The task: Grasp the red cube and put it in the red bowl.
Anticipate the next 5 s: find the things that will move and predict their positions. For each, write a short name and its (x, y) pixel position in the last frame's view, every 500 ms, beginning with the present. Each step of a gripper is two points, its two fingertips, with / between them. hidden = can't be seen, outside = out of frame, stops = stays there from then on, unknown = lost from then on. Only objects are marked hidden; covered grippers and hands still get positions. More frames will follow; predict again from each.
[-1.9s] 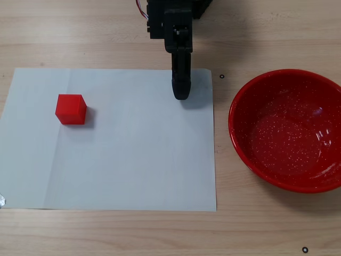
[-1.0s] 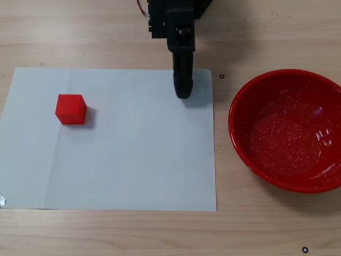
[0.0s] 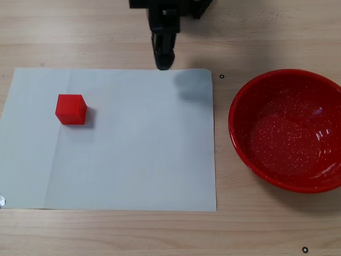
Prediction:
black robot gripper: (164, 66)/(164, 69) (139, 65)/(136, 78) (113, 64)/(108, 86) (88, 63)/(80, 94) (77, 69)/(63, 119) (71, 78)/(55, 139) (73, 82)/(59, 142) (74, 85)/(61, 143) (74, 89)/(63, 142) (74, 94)/(64, 135) (76, 95)/(67, 129)

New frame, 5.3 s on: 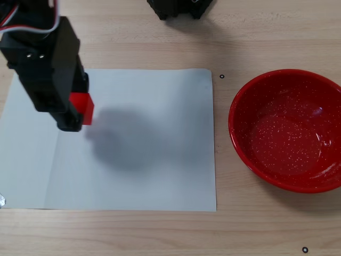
red cube: (77, 109) (142, 108) (237, 97) (295, 81) (298, 116) (288, 142) (283, 143) stops
black robot gripper: (82, 93)/(71, 128) (142, 92)/(145, 127) (228, 81)/(250, 111) (281, 69)/(312, 93) (293, 73)/(333, 96) (286, 78)/(317, 93) (276, 78)/(281, 81) (216, 82)/(218, 86) (188, 97)/(189, 101) (186, 104)/(188, 108) (187, 99)/(188, 103)

